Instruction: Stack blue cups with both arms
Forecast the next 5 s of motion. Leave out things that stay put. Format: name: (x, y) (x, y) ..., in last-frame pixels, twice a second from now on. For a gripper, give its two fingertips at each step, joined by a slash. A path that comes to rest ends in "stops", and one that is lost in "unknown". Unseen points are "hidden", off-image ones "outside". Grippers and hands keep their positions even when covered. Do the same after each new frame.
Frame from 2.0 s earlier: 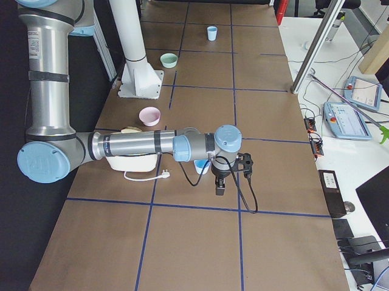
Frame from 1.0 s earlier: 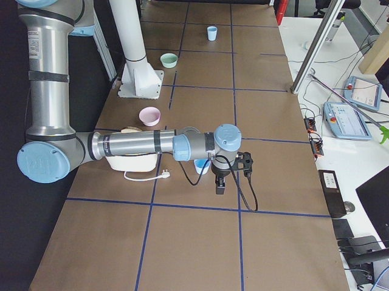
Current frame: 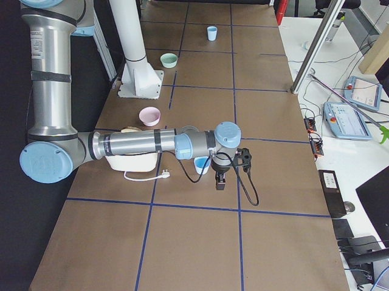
light blue cup: (212, 33) (212, 33) (212, 33) (212, 33) (212, 33) (212, 37) (213, 43) (211, 55) (208, 72) (207, 79) (206, 80)
robot's left gripper: outside (214, 6)/(213, 9) (211, 17)/(210, 20) (210, 23)/(209, 27) (209, 27)/(209, 32) (209, 32)/(208, 34) (210, 38)/(210, 38) (205, 61)/(205, 61) (204, 74)/(204, 74) (202, 78)/(202, 79) (202, 78)/(202, 79)
robot's right gripper: (217, 168)/(218, 187) (218, 167)/(220, 186) (219, 166)/(221, 185) (218, 165)/(220, 184) (217, 164)/(221, 183) (217, 164)/(220, 183) (218, 163)/(221, 181) stops

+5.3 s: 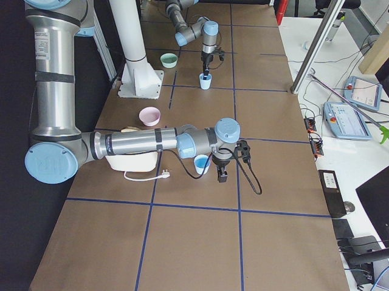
light blue cup: (202, 164) (202, 164) (202, 164) (202, 164) (202, 164) (202, 164) (203, 145) (204, 118) (204, 79) (205, 72) (205, 69)
robot's left gripper: (202, 77)/(203, 81) (211, 61)/(212, 66) (216, 45)/(219, 50) (217, 43)/(219, 48) (217, 43)/(220, 48) (217, 43)/(220, 47) (219, 38)/(222, 42) (218, 28)/(220, 32) (216, 24)/(218, 28) stops
robot's right gripper: (216, 160)/(220, 179) (214, 158)/(218, 176) (209, 157)/(213, 174) (205, 161)/(208, 178) (202, 162)/(205, 179) (200, 165)/(203, 180) (204, 161)/(205, 162) (206, 120)/(206, 121) (201, 77)/(201, 78) (202, 70)/(202, 70) (204, 72)/(203, 72)

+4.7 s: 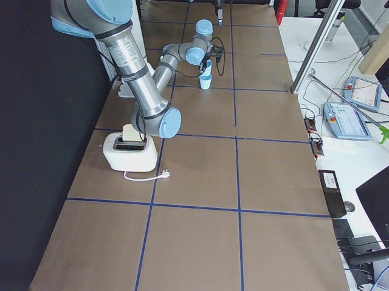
light blue cup: (205, 68) (205, 71) (205, 75) (205, 78) (205, 79) hidden hidden hidden (205, 79) stops
robot's left gripper: (216, 23)/(218, 28) (215, 23)/(217, 28) (215, 23)/(217, 28) (215, 23)/(217, 27) (214, 23)/(215, 28) (214, 17)/(212, 23) (219, 3)/(216, 9) outside outside outside outside
robot's right gripper: (203, 71)/(203, 71) (203, 72)/(203, 73) (203, 74)/(203, 75) (204, 72)/(203, 78) (207, 71)/(203, 83) (216, 98)/(214, 111) (221, 132)/(224, 148) (223, 166)/(229, 185) (223, 177)/(229, 197) stops

